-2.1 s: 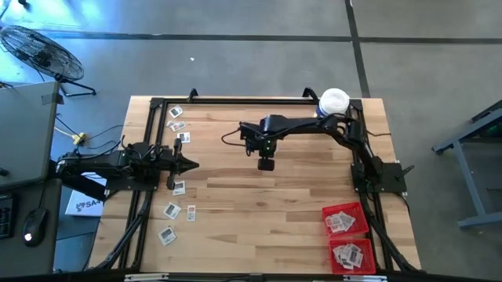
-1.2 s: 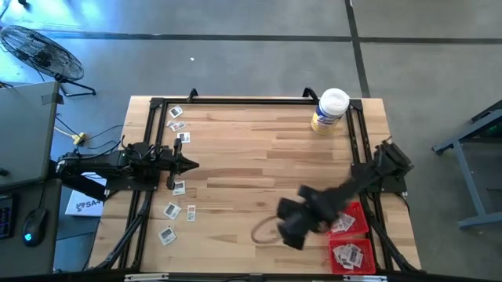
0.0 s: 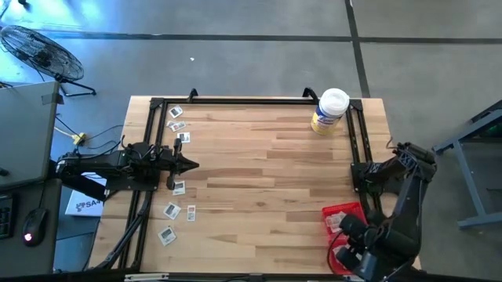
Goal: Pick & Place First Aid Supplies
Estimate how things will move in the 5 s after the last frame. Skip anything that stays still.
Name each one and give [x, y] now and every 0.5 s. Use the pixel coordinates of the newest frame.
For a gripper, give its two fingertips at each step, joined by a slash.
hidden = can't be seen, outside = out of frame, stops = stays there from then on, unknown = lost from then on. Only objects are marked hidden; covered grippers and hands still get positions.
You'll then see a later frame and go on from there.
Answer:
robot's left gripper: [199, 166]/[199, 166] [199, 166]/[199, 166] [199, 166]/[199, 166] [199, 166]/[199, 166] [199, 166]/[199, 166] [199, 166]/[199, 166] [199, 166]/[199, 166] [199, 165]/[199, 165] [201, 163]/[201, 163] [205, 166]/[205, 166] [179, 177]/[182, 181]
robot's right gripper: [353, 236]/[353, 236] [346, 221]/[346, 221] [345, 219]/[345, 219] [334, 218]/[334, 218] [342, 224]/[343, 219] [301, 183]/[303, 177] [256, 177]/[257, 170] [230, 186]/[231, 179] [237, 195]/[238, 189] stops

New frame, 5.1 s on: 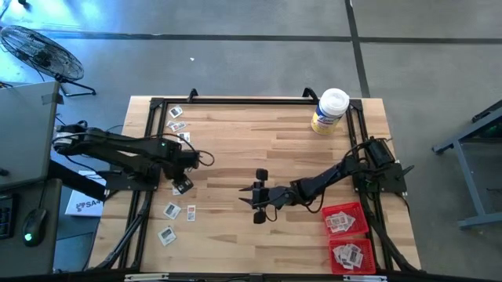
white packet with dark label: [179, 188] [179, 188] [179, 188] [177, 186] [176, 186] [176, 186] [185, 183] [188, 182] [189, 183] [204, 181] [222, 178]
robot's left gripper: [177, 179]/[181, 184] [171, 179]/[174, 184] [173, 178]/[175, 184] [172, 177]/[174, 181] [169, 177]/[171, 181] [168, 183]/[170, 186] [181, 178]/[182, 181] [182, 173]/[183, 177] [183, 175]/[185, 179] [184, 172]/[184, 172] [210, 168]/[210, 168]

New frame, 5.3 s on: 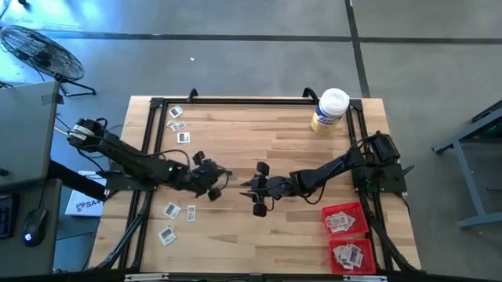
white packet with dark label: [233, 176] [237, 176] [237, 174] [236, 176] [256, 194] [292, 218] [307, 227] [318, 235] [330, 244] [342, 253] [346, 254]
robot's left gripper: [225, 170]/[225, 170] [230, 171]/[230, 171] [231, 170]/[231, 170] [232, 175]/[233, 177] [222, 185]/[222, 191] [198, 203]/[199, 208] [171, 210]/[174, 215] [171, 208]/[173, 213] [172, 208]/[174, 214] [169, 210]/[171, 215] [166, 208]/[168, 213]
robot's right gripper: [240, 194]/[241, 187] [239, 181]/[242, 172] [237, 176]/[239, 172] [238, 179]/[238, 179] [258, 195]/[258, 195] [298, 224]/[298, 224] [309, 226]/[309, 226] [339, 250]/[339, 250] [352, 257]/[353, 256] [362, 262]/[366, 258] [314, 228]/[316, 224]

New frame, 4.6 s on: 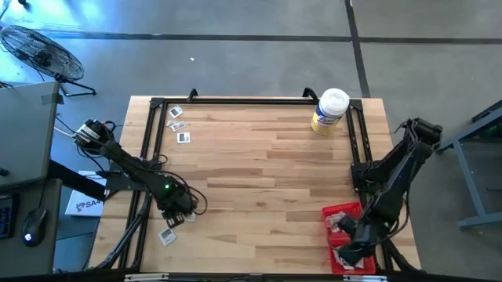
small white sachet with red print: [191, 213] [191, 213] [192, 213] [192, 213] [193, 212] [198, 205] [200, 200] stops
robot's left gripper: [166, 209]/[168, 214] [166, 208]/[168, 213] [174, 208]/[176, 213] [182, 205]/[183, 210] [171, 206]/[172, 211] [184, 206]/[185, 211] [191, 190]/[192, 195] [177, 190]/[179, 195] [179, 187]/[181, 192] [184, 181]/[186, 186] [193, 182]/[195, 187]
robot's right gripper: [359, 259]/[363, 255] [306, 221]/[308, 216] [271, 212]/[271, 206] [253, 206]/[253, 200] [251, 203]/[252, 198] [250, 202]/[250, 196] [249, 202]/[250, 197] [243, 199]/[243, 194] [229, 199]/[229, 194] [212, 192]/[212, 186] [210, 183]/[212, 177]

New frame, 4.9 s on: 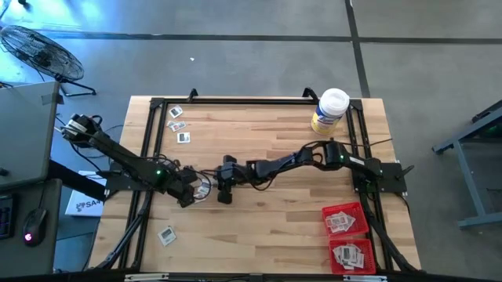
white packet with dark label: [204, 187] [204, 187] [204, 187] [207, 186] [214, 186] hidden hidden hidden hidden hidden hidden
robot's left gripper: [190, 180]/[192, 186] [195, 183]/[197, 188] [199, 183]/[201, 188] [200, 182]/[202, 187] [199, 183]/[200, 188] [197, 183]/[199, 188] [199, 178]/[201, 183] [201, 171]/[203, 176] [202, 172]/[205, 177] [206, 177]/[208, 182] [200, 190]/[201, 195]
robot's right gripper: [211, 184]/[212, 178] [209, 184]/[210, 178] [212, 186]/[213, 181] [215, 182]/[216, 181] [218, 181]/[218, 181] [246, 201]/[246, 201] [296, 229]/[296, 229] [353, 247]/[353, 247] [347, 250]/[347, 250] [352, 255]/[354, 250] [302, 229]/[305, 223]

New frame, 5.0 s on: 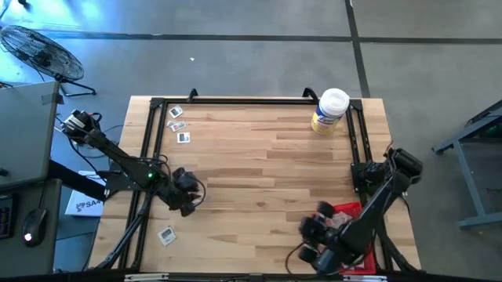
small white sachet with red print: [198, 198] [198, 198] [207, 192] [214, 190] [214, 187] [223, 187] [227, 187] [228, 184] hidden hidden hidden
robot's left gripper: [200, 190]/[201, 195] [192, 192]/[194, 197] [197, 190]/[199, 196] [217, 180]/[219, 185] [204, 182]/[206, 187] [217, 184]/[219, 189] [222, 185]/[224, 190] [222, 184]/[223, 190] [224, 184]/[226, 189] [215, 176]/[217, 182] [215, 171]/[217, 176]
robot's right gripper: [302, 229]/[305, 223] [263, 206]/[265, 200] [251, 199]/[254, 193] [234, 199]/[235, 192] [227, 196]/[228, 187] [223, 194]/[224, 185] [227, 198]/[226, 190] [228, 194]/[228, 187] [233, 184]/[234, 180] [233, 181]/[233, 181] [260, 203]/[260, 203]

